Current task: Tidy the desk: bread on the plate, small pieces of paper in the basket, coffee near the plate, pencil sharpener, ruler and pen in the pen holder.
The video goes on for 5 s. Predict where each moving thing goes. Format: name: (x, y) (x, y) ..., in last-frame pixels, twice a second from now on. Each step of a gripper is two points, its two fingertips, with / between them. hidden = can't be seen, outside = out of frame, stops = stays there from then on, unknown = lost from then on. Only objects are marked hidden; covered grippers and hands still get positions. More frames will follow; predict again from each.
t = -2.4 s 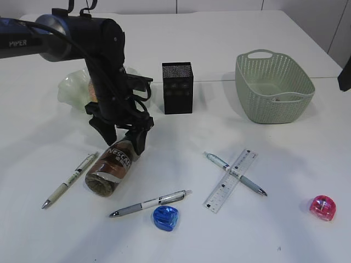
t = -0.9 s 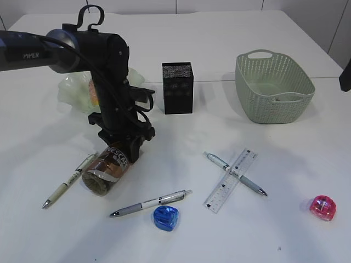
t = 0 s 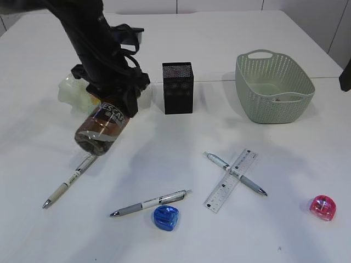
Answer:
brown Nescafe coffee bottle: (107, 118) (53, 95) (11, 56) (23, 62) (39, 66) (46, 85) (53, 100) (60, 109) (63, 110) stops
robot's left gripper: (119, 109)/(131, 111) (68, 80)/(83, 83) (11, 40)/(27, 42) (24, 43)/(39, 45) (41, 54)/(56, 55) (36, 71)/(50, 70) (46, 84)/(59, 83) (55, 95)/(67, 95) (58, 96)/(73, 96) (53, 94)/(77, 95) (44, 70)/(70, 72)
robot's right gripper: (345, 83)/outside (345, 83)/outside (345, 83)/outside (345, 83)/outside outside outside outside stops

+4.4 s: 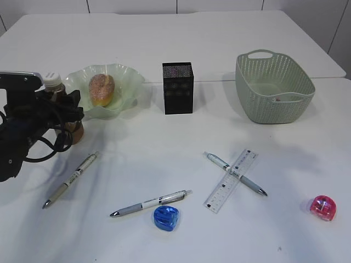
robot's left gripper: (53, 94)/(77, 94) (46, 73)/(71, 75) (32, 49)/(60, 53) outside/(25, 32) outside outside outside stops
robot's right gripper: outside outside outside outside outside outside (330, 173)/outside (326, 184)/outside (320, 192)/outside (314, 194)/(345, 206) (310, 199)/(340, 211)

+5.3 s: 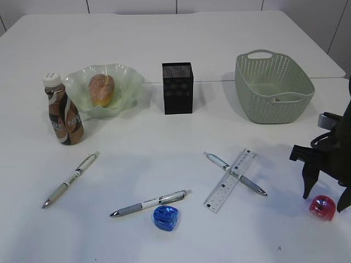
pink pencil sharpener: (322, 208) (322, 208) (322, 208) (321, 207) (318, 205) (313, 200) (308, 194) (290, 136) (251, 66) (219, 52) (190, 53)
robot's right gripper: (309, 197)/(339, 208) (309, 197)/(339, 208) (308, 201)/(337, 212) (305, 206)/(335, 218) (307, 207)/(332, 217) (310, 211)/(330, 217) (304, 213)/(323, 216) (283, 144)/(298, 144) (236, 64)/(250, 62) (197, 45)/(211, 46) (185, 53)/(198, 53)

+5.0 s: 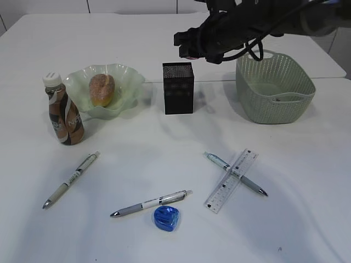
pink pencil sharpener: (190, 53) hidden hidden hidden (182, 70) (182, 70) hidden hidden hidden hidden hidden
robot's right gripper: (185, 53)/(198, 53) (181, 54)/(193, 54) (180, 65)/(192, 65) (180, 65)/(193, 65) (179, 67)/(193, 66) (178, 64)/(192, 64) (176, 73)/(190, 73) (171, 63)/(190, 63) (160, 39)/(180, 39) (175, 46)/(196, 45) (185, 6)/(211, 10)

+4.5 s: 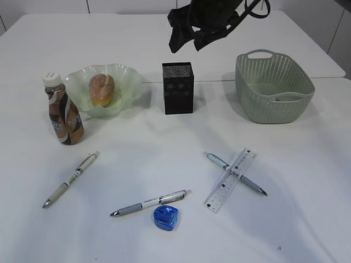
robot's right gripper: (175, 48)/(196, 46) (185, 6)/(211, 10) (184, 75)/(214, 71) (195, 151)/(229, 151) (200, 165)/(236, 167) (176, 174)/(205, 181) (166, 195)/(193, 201) (162, 201)/(188, 208) (161, 202)/(188, 209) (154, 212)/(185, 222) (151, 209)/(181, 219)

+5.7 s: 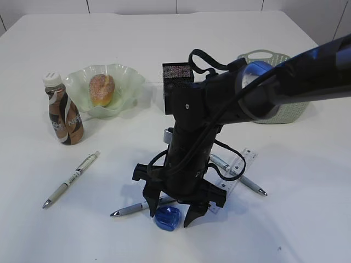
blue pencil sharpener: (167, 218) (169, 218) (172, 218) (178, 219) (182, 220) (184, 220) (188, 220) (193, 220) stops
robot's right gripper: (154, 213)/(183, 223) (156, 212)/(186, 221) (157, 213)/(186, 222) (167, 215)/(197, 221) (170, 216)/(195, 221) (171, 217)/(194, 221) (183, 219)/(206, 219) (182, 219)/(209, 219) (180, 224)/(212, 225) (178, 224)/(211, 226) (181, 223)/(207, 224)

